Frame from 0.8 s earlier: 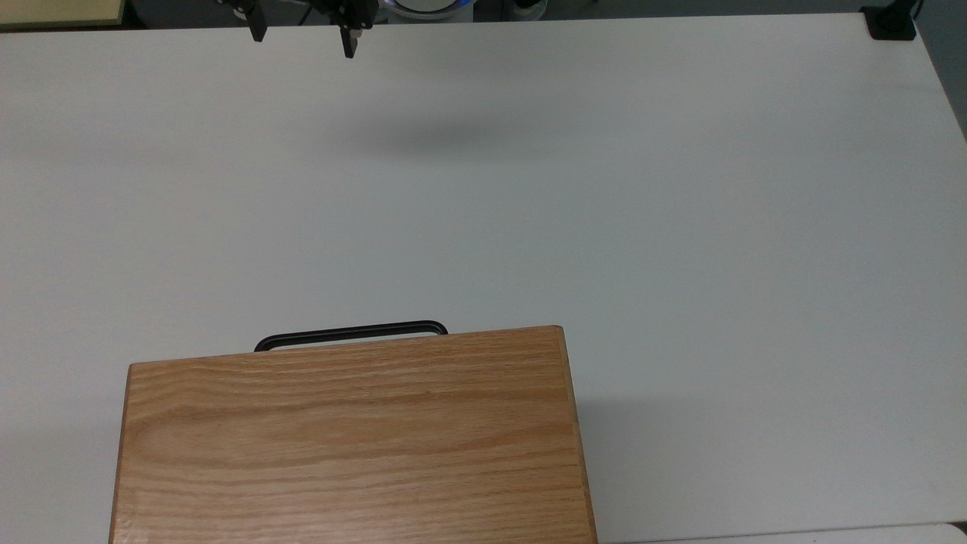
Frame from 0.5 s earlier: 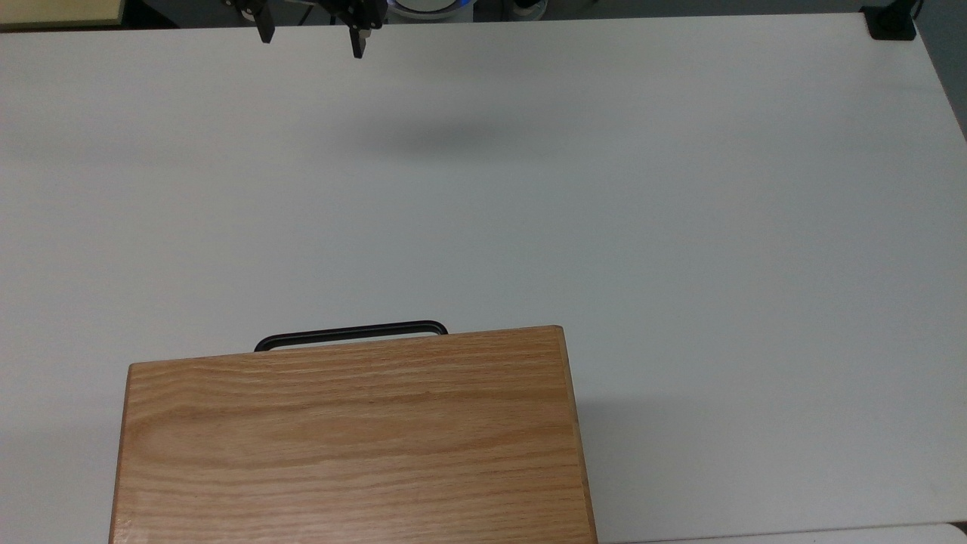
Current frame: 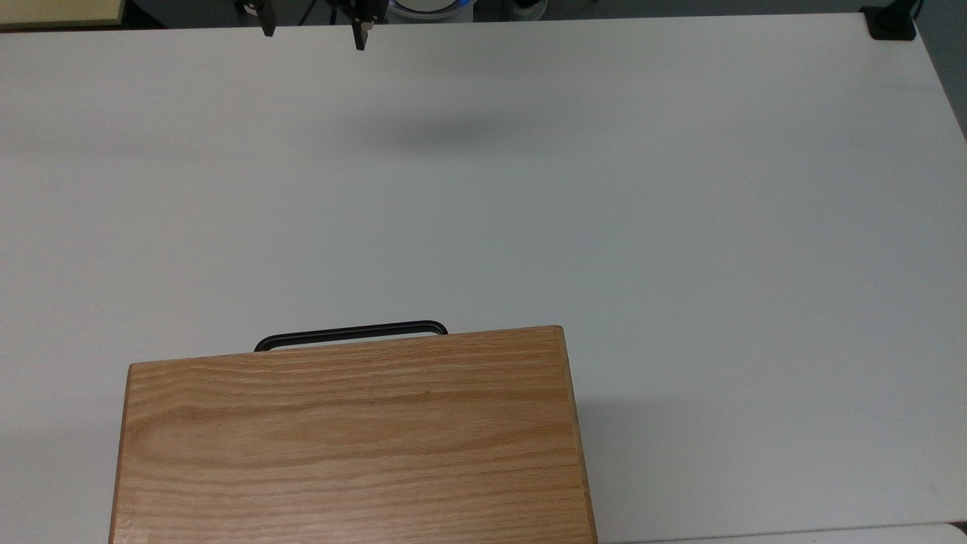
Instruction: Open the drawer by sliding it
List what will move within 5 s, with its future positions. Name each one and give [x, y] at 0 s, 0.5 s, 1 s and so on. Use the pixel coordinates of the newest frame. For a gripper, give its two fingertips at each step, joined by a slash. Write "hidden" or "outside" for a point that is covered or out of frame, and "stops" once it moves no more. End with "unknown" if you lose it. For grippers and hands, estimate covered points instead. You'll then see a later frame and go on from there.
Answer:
wooden drawer with black handle: [357, 488] [357, 488] [357, 488] [357, 488] [357, 488] [357, 488] [357, 488] [356, 482] [354, 437] [354, 372] [354, 328]
gripper: [278, 32]/[360, 44] [280, 33]/[361, 46] [304, 71]/[376, 94] [319, 158]/[346, 199] [363, 252]/[359, 295] [366, 325]/[359, 358] [364, 336]/[359, 357] [362, 335]/[359, 355] [358, 284]/[356, 301] [355, 223]/[356, 238] [354, 184]/[356, 197]

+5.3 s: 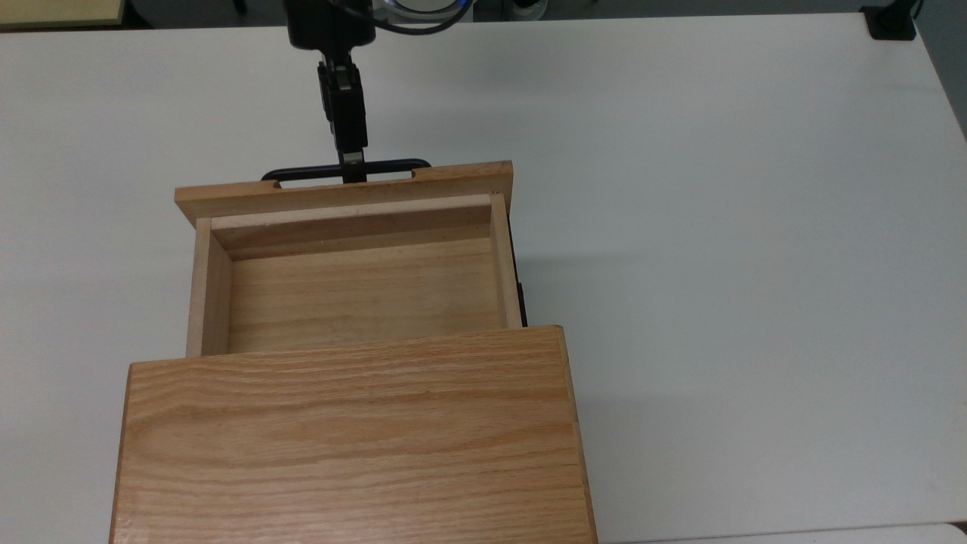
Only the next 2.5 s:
wooden drawer with black handle: [354, 313] [352, 263] [355, 248] stops
gripper: [353, 170]/[357, 184] [359, 133]/[366, 145] [364, 120]/[375, 137] [355, 75]/[380, 109] [356, 34]/[398, 62] outside

